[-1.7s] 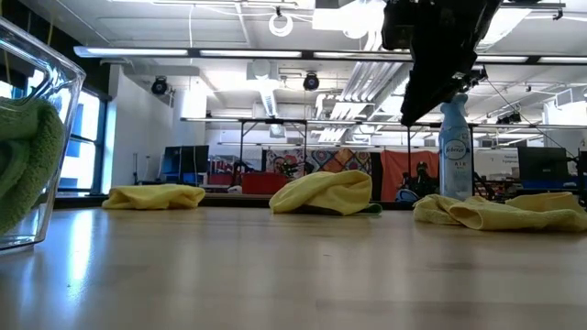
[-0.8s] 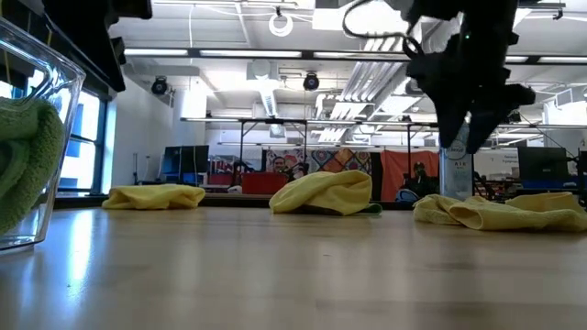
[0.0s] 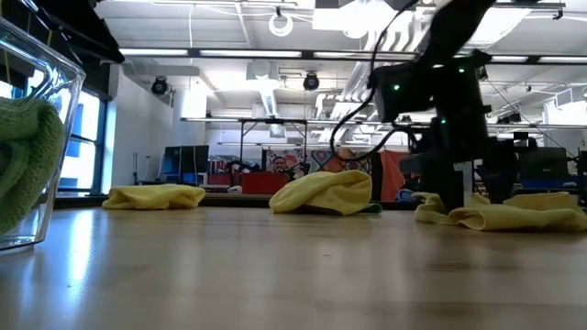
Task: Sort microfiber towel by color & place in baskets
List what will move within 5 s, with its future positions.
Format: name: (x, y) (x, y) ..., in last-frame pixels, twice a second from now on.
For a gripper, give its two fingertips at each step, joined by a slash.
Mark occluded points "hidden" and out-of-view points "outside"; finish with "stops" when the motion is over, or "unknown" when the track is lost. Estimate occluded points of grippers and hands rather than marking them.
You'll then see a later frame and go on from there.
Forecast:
yellow microfiber towel: (501, 214) (488, 213) (477, 170) (503, 48) hidden hidden hidden hidden hidden hidden hidden
robot's left gripper: (123, 61)/(118, 50) (146, 48)/(142, 40) (147, 46)/(143, 38) (147, 46)/(143, 39) (146, 46)/(141, 37) (146, 46)/(142, 37) (144, 46)/(141, 36) (145, 47)/(141, 38) (146, 48)/(143, 39) (149, 53)/(149, 44) (142, 114)/(148, 113)
robot's right gripper: (459, 227)/(498, 218) (450, 223)/(468, 223) (447, 168)/(448, 168) (468, 40)/(469, 41) outside outside outside outside outside outside (396, 23)/(414, 39)

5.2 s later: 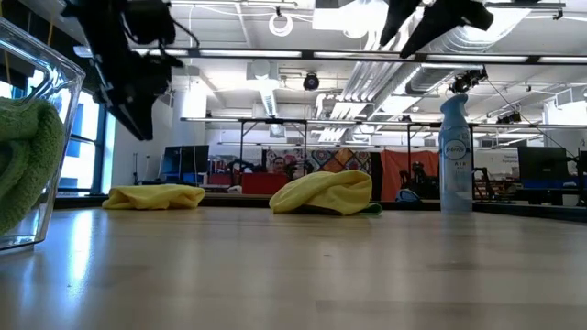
yellow microfiber towel: (154, 197) (154, 197) (152, 196) (165, 184) (187, 165) (209, 147) (238, 123) (267, 99) (309, 81) (396, 53) hidden
robot's left gripper: (144, 137)/(150, 137) (132, 177)/(138, 178) (126, 200)/(126, 200) (130, 145)/(130, 145) (154, 80)/(154, 80) (206, 90)/(206, 90) (275, 36)/(275, 36) outside outside outside (168, 33)/(165, 20)
robot's right gripper: (383, 46)/(401, 57) (376, 65)/(394, 73) (376, 66)/(394, 74) (389, 112)/(403, 119) (426, 95)/(432, 105) (386, 30)/(389, 49) outside/(330, 25) (304, 12)/(307, 32) (316, 27)/(317, 30) outside outside

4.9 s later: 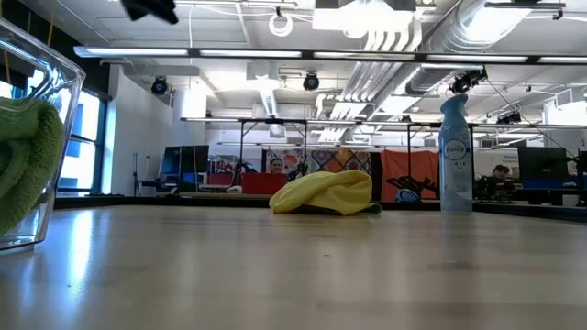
robot's left gripper: (177, 20)/(175, 8) (149, 66)/(148, 51) (165, 48)/(164, 32) (166, 50)/(167, 34) stops

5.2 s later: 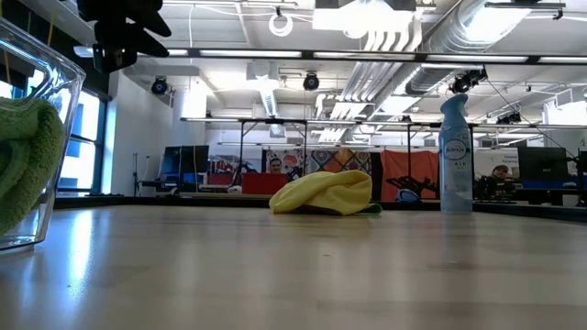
robot's left gripper: (167, 53)/(168, 36) (169, 61)/(171, 46) (169, 61)/(170, 45) (169, 61)/(170, 45) (169, 61)/(170, 45) (168, 61)/(170, 45) (166, 60)/(168, 43) (166, 60)/(168, 43) (167, 60)/(168, 44) (166, 59)/(167, 43) (159, 31)/(155, 13)
robot's right gripper: outside outside outside outside outside outside outside outside outside outside outside/(385, 3)

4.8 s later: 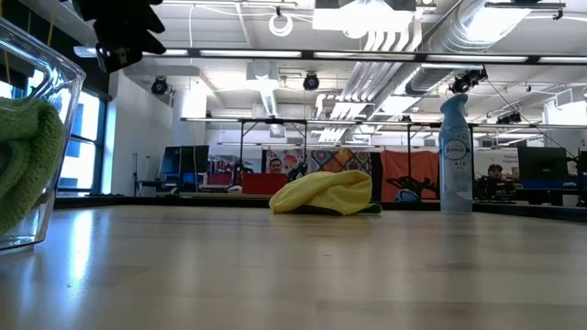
yellow microfiber towel: (325, 192) (325, 192) (325, 192) (327, 176) (334, 135) (341, 93) (471, 64) hidden hidden hidden hidden
robot's left gripper: (163, 51)/(162, 34) (137, 17)/outside (137, 25)/(131, 8) (151, 32)/(150, 19) (152, 33)/(151, 20) (151, 31)/(148, 19) (146, 28)/(142, 14) (142, 25)/(138, 10) (140, 31)/(135, 15) (145, 54)/(141, 39) (145, 56)/(141, 41)
robot's right gripper: outside (328, 46)/(360, 62) (304, 132)/(329, 138) (323, 184)/(342, 184) (330, 164)/(332, 164) (345, 66)/(345, 67) outside outside outside outside outside

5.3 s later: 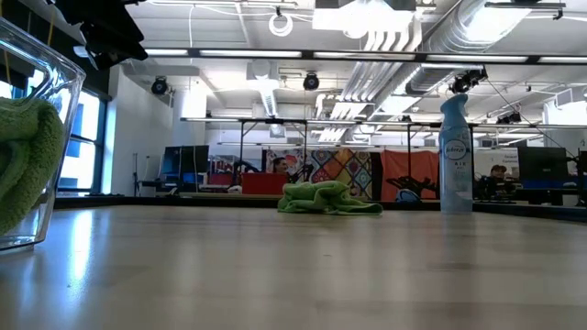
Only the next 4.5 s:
green microfiber towel: (325, 200) (325, 200) (325, 200) (325, 200) (325, 200) (325, 200) (325, 200) (325, 200) (324, 200) (310, 201)
robot's left gripper: (145, 56)/(141, 41) (144, 56)/(141, 42) (145, 56)/(141, 42) (145, 56)/(141, 42) (145, 57)/(142, 42) (150, 59)/(148, 46) (216, 74)/(220, 66) (305, 122)/(309, 121) (322, 178)/(327, 179) (309, 196)/(310, 196)
robot's right gripper: outside outside outside outside outside outside (556, 2)/(581, 20) (477, 59)/(505, 65) (466, 75)/(495, 78) (466, 76)/(494, 78)

